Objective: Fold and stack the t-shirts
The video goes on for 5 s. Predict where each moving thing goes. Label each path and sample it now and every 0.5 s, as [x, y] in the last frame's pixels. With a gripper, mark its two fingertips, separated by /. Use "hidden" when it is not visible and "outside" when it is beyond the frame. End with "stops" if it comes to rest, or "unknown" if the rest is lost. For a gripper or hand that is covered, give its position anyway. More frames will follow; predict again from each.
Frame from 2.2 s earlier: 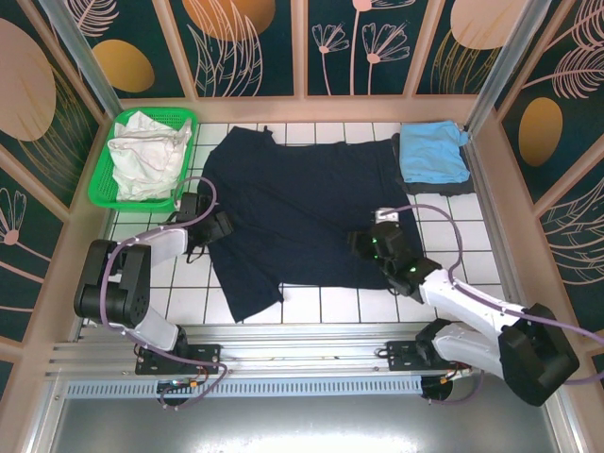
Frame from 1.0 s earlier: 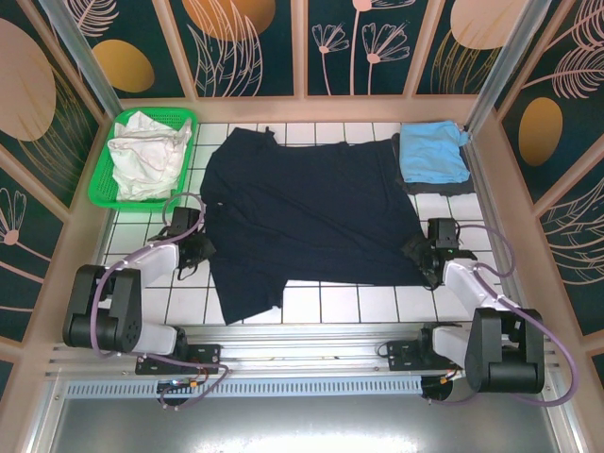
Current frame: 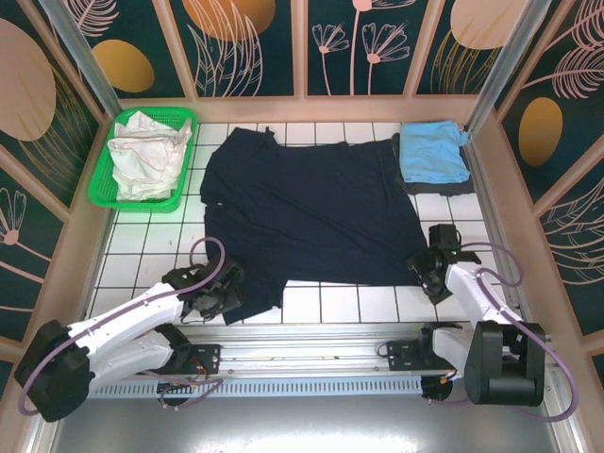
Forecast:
dark navy t-shirt: [305, 218] [305, 219] [305, 217] [301, 214] [298, 209] [296, 203] [295, 197] stops
robot's left gripper: [219, 305]/[236, 297] [226, 310]/[227, 309] [234, 285]/[234, 285] [213, 260]/[213, 260] [189, 274]/[189, 274] [198, 240]/[199, 240] [208, 202]/[209, 202] [208, 196]/[208, 196] [201, 197]/[201, 197] [203, 210]/[203, 210] [204, 205]/[204, 205]
robot's right gripper: [414, 268]/[430, 292] [417, 275]/[428, 291] [419, 269]/[419, 270] [411, 233]/[411, 233] [395, 261]/[395, 261] [393, 241]/[393, 242] [389, 217]/[390, 217] [390, 220]/[390, 220] [398, 247]/[398, 247] [397, 243]/[397, 243] [395, 230]/[395, 231]

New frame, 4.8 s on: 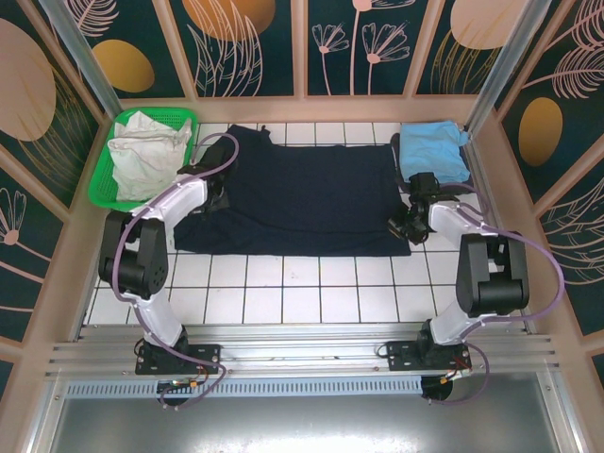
robot's left gripper: [204, 204]/[205, 204] [203, 204]/[203, 204] [201, 204]/[205, 204] [196, 207]/[213, 204] [195, 242]/[214, 238] [186, 250]/[210, 243] [186, 261]/[209, 249] [181, 252]/[201, 240] [210, 245]/[222, 239] [218, 236]/[221, 235] [220, 224]/[220, 224]
robot's right gripper: [394, 230]/[394, 231] [394, 230]/[395, 230] [397, 215]/[404, 220] [373, 229]/[379, 232] [378, 247]/[384, 250] [378, 240]/[383, 244] [363, 242]/[366, 244] stops

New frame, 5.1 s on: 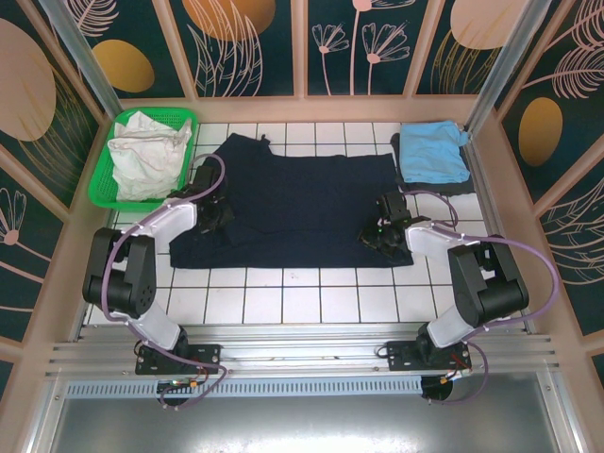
dark navy t-shirt: [292, 209] [292, 208] [292, 208] [292, 208] [292, 208] [291, 208] [291, 213] [288, 217] [288, 220] [286, 227] [285, 228]
robot's left gripper: [221, 219]/[222, 219] [230, 200]/[234, 199] [224, 201]/[239, 196] [237, 228]/[247, 223] [245, 210]/[254, 206] [236, 213]/[252, 206] [208, 243]/[225, 233] [193, 255]/[218, 240] [206, 254]/[231, 239] [200, 257]/[227, 241] [211, 141]/[233, 131]
robot's right gripper: [363, 239]/[367, 242] [364, 240]/[368, 242] [366, 239]/[371, 241] [362, 224]/[366, 225] [362, 225]/[367, 227] [349, 223]/[353, 224] [359, 245]/[362, 247] [369, 243]/[374, 247] [358, 250]/[364, 254] [378, 250]/[387, 257] [369, 170]/[382, 177]

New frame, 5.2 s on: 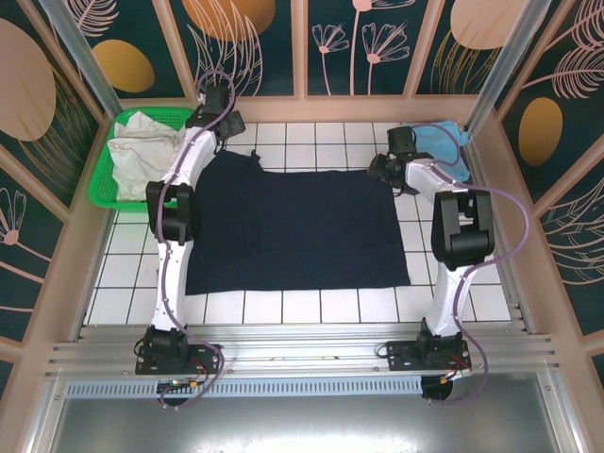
dark navy t-shirt: [285, 228] [285, 228] [285, 228] [285, 229] [285, 230] [285, 241] [285, 247] stops
robot's left gripper: [213, 131]/[233, 124] [216, 153]/[233, 147] [222, 153]/[227, 151] [220, 145]/[220, 145] [215, 149]/[215, 148] [203, 180]/[204, 180] [198, 219]/[198, 219] [196, 238]/[197, 238] [195, 243]/[195, 243] [194, 245]/[195, 245] [195, 249]/[195, 249]
robot's right gripper: [374, 171]/[388, 177] [376, 165]/[390, 169] [377, 164]/[389, 168] [385, 167]/[385, 167] [384, 176]/[385, 176] [392, 192]/[393, 192] [398, 208]/[398, 208] [402, 218]/[402, 218] [396, 229]/[396, 229] [396, 230]/[401, 232] [379, 223]/[385, 225]

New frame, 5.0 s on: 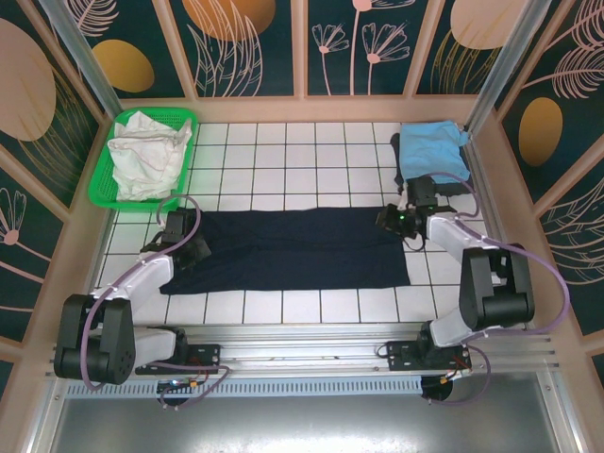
robot's left gripper: [195, 249]/[195, 249] [188, 250]/[199, 243] [210, 232]/[225, 227] [228, 245]/[230, 244] [226, 250]/[241, 245] [229, 239]/[237, 237] [223, 243]/[231, 242] [227, 243]/[228, 243] [226, 241]/[227, 241] [246, 274]/[248, 274] [219, 255]/[244, 248]
robot's right gripper: [381, 222]/[387, 224] [376, 235]/[382, 237] [377, 233]/[382, 236] [381, 232]/[386, 234] [382, 230]/[388, 233] [383, 230]/[389, 232] [386, 230]/[391, 232] [386, 230]/[391, 232] [386, 230]/[391, 232] [386, 226]/[392, 229] [360, 216]/[367, 218]

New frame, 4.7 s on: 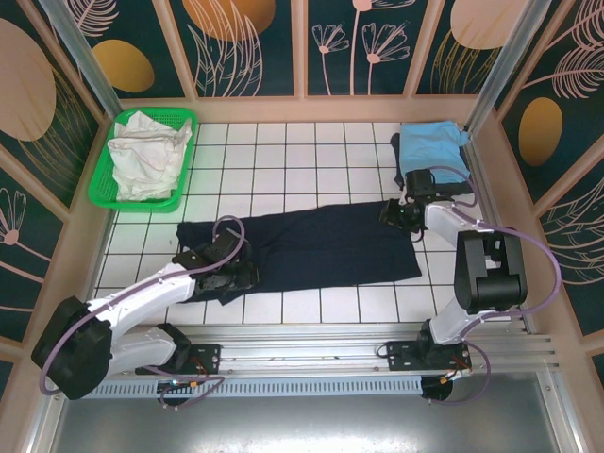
robot's left gripper: [240, 278]/[252, 276] [194, 253]/[217, 245] [191, 226]/[198, 224] [186, 214]/[186, 214] [178, 213]/[188, 209] [241, 225]/[253, 224] [256, 253]/[264, 253] [241, 258]/[255, 257] [245, 261]/[245, 261] [253, 277]/[261, 278] [265, 288]/[277, 290]
robot's right gripper: [385, 218]/[391, 221] [346, 225]/[353, 226] [350, 234]/[357, 236] [351, 234]/[357, 235] [352, 234]/[358, 235] [353, 235]/[361, 237] [352, 236]/[360, 238] [352, 236]/[360, 238] [354, 234]/[362, 236] [354, 234]/[362, 236] [350, 230]/[357, 232]

